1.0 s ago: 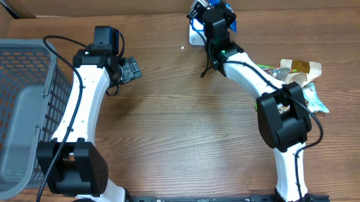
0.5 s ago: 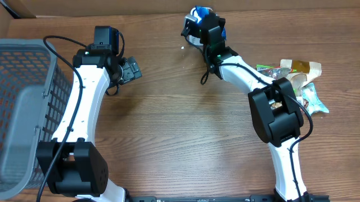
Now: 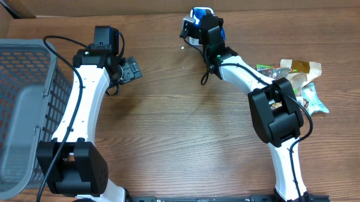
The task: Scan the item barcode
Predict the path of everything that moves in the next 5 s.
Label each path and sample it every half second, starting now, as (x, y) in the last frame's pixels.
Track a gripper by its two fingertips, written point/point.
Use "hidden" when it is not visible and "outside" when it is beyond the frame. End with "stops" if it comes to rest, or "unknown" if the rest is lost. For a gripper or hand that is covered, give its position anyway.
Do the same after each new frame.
blue snack packet: (209, 24) (209, 25) (215, 39) (261, 61) (298, 79) (297, 71) stops
robot's right gripper: (210, 17)/(210, 17) (209, 13)/(209, 13) (207, 39)/(207, 39) (286, 56)/(286, 56) (290, 58)/(309, 72) (297, 53)/(312, 52) (301, 83)/(334, 76) (300, 89)/(344, 86) (264, 115)/(295, 109) (261, 117)/(291, 110) (261, 117)/(291, 110)

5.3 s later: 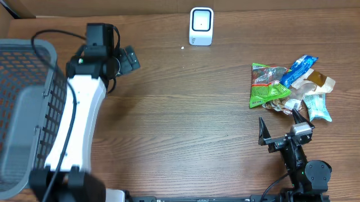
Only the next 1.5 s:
robot's left gripper: (104, 67)/(132, 57) (106, 93)/(137, 95) (108, 117)/(138, 119) (108, 117)/(138, 119)

